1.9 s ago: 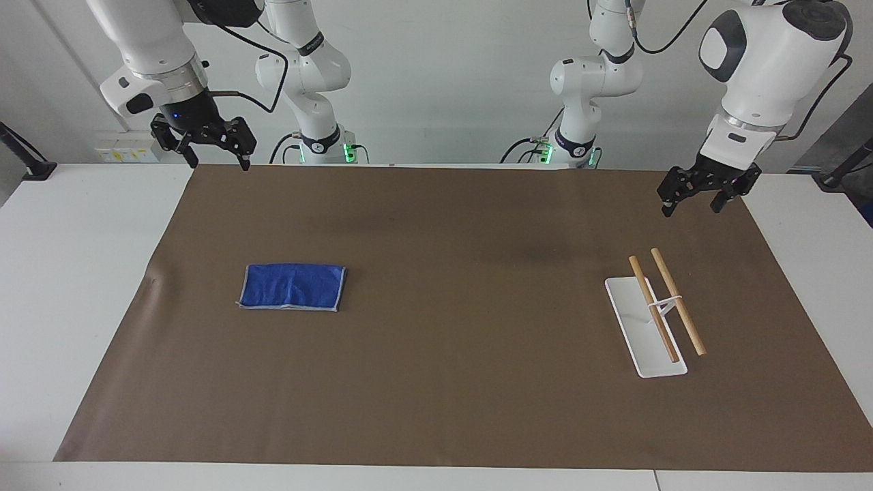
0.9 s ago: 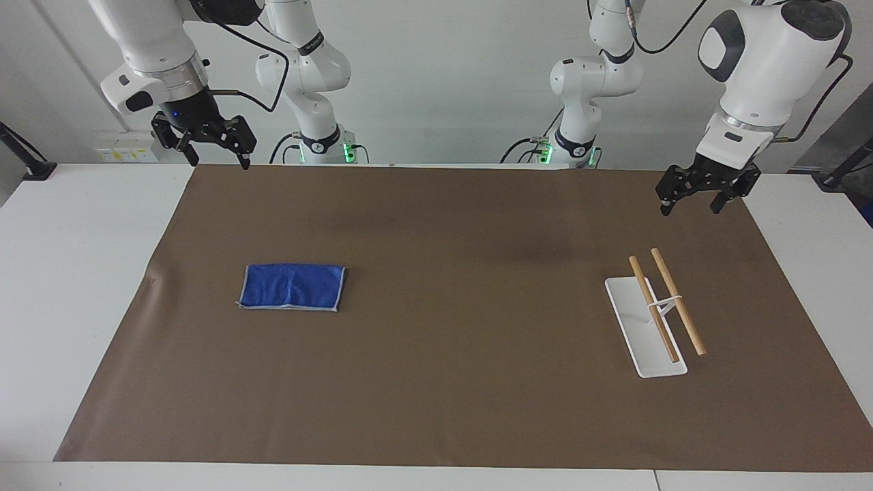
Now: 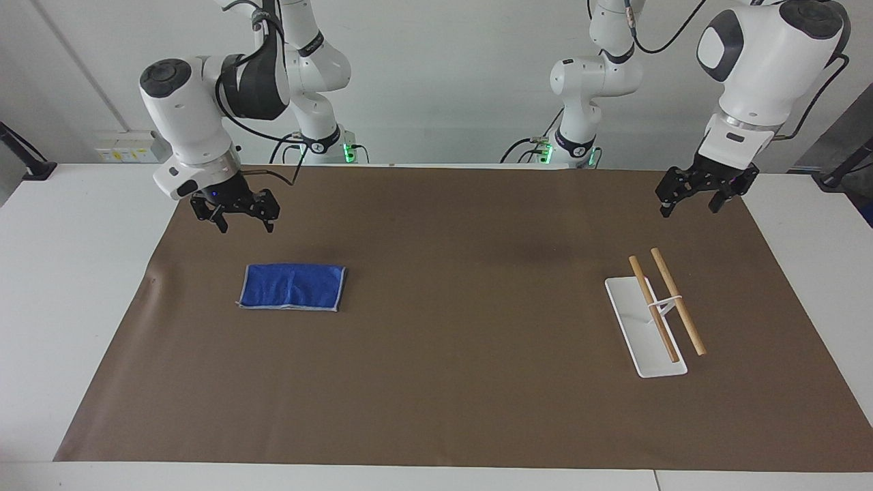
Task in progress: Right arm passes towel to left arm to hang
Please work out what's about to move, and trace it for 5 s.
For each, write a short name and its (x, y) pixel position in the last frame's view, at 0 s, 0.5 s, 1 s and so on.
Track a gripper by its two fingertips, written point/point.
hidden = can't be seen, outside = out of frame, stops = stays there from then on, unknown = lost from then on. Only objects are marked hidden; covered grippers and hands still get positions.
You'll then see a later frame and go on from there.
blue towel: (292, 286) (292, 286) (292, 286) (292, 286) (294, 288) (298, 291) (304, 294) (328, 293) (388, 281) (447, 267) (483, 259)
robot's left gripper: (668, 214)/(713, 209) (668, 214)/(713, 209) (668, 214)/(713, 210) (668, 214)/(713, 210) (665, 214)/(711, 210) (665, 214)/(710, 210) (664, 215)/(710, 210) (653, 229)/(685, 219) (615, 241)/(619, 220) (569, 250)/(553, 230) (530, 263)/(513, 242)
robot's right gripper: (226, 228)/(268, 228) (244, 272)/(282, 270) (253, 288)/(290, 286) (261, 291)/(298, 288) (265, 292)/(297, 289) (280, 293)/(284, 293) (280, 290)/(283, 290) (315, 286)/(318, 286) (370, 272)/(371, 273) (440, 259)/(441, 260) (479, 252)/(480, 253)

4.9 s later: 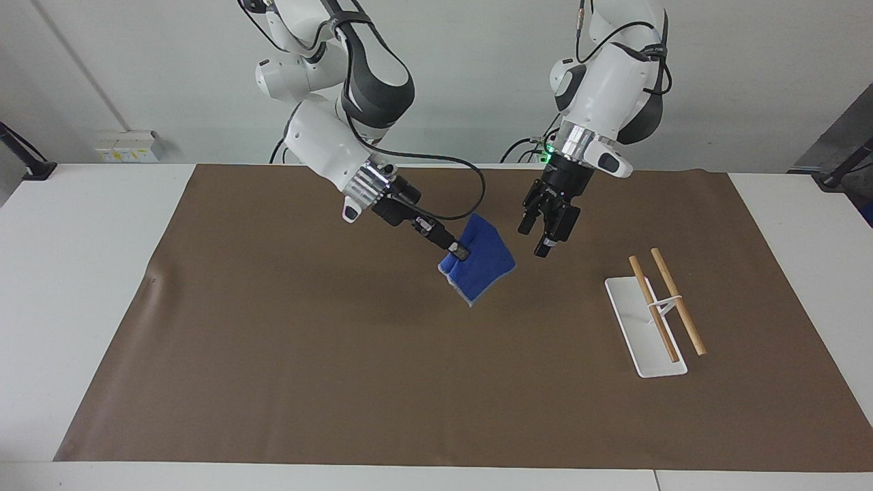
blue towel: (477, 261) (495, 256) (495, 257) (497, 261) (535, 280) (586, 304) (612, 304) (662, 309) (682, 309) (681, 311) (672, 312)
robot's left gripper: (532, 259)/(516, 238) (536, 279)/(518, 260) (533, 286)/(525, 275) (528, 282)/(528, 282) (557, 291)/(557, 291) (582, 300)/(582, 300) (653, 307)/(653, 307) (717, 302)/(716, 301) (749, 298)/(748, 297) (748, 303)/(747, 302) (738, 311)/(738, 311)
robot's right gripper: (474, 254)/(475, 255) (482, 251)/(482, 252) (481, 252)/(482, 253) (481, 252)/(482, 253) (475, 254)/(479, 258) (403, 282)/(430, 282) (312, 291)/(353, 293) (247, 242)/(293, 247) (199, 179)/(246, 187) (190, 165)/(237, 174) (189, 164)/(236, 172)

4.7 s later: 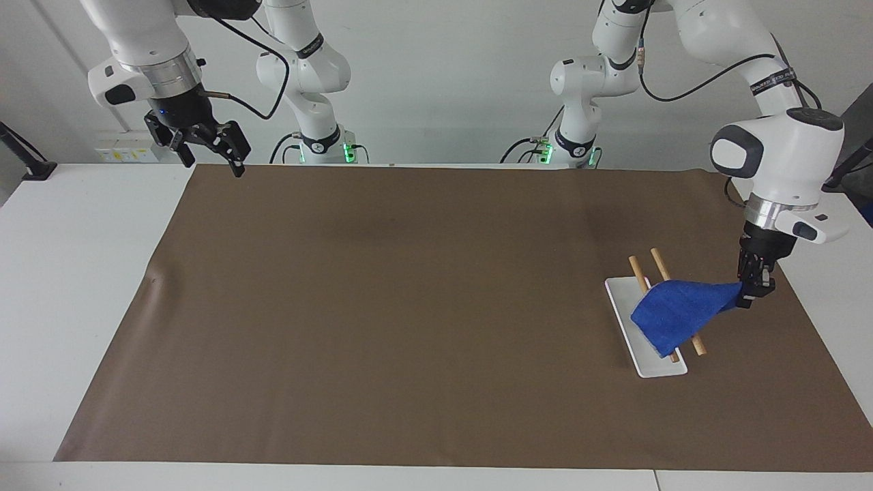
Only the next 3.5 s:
robot's left gripper: (745, 306)/(745, 305) (731, 315)/(731, 314) (730, 324)/(728, 321) (758, 332)/(744, 309) (754, 317)/(756, 289) (713, 257)/(741, 237) (701, 184)/(743, 175) (696, 185)/(743, 182)

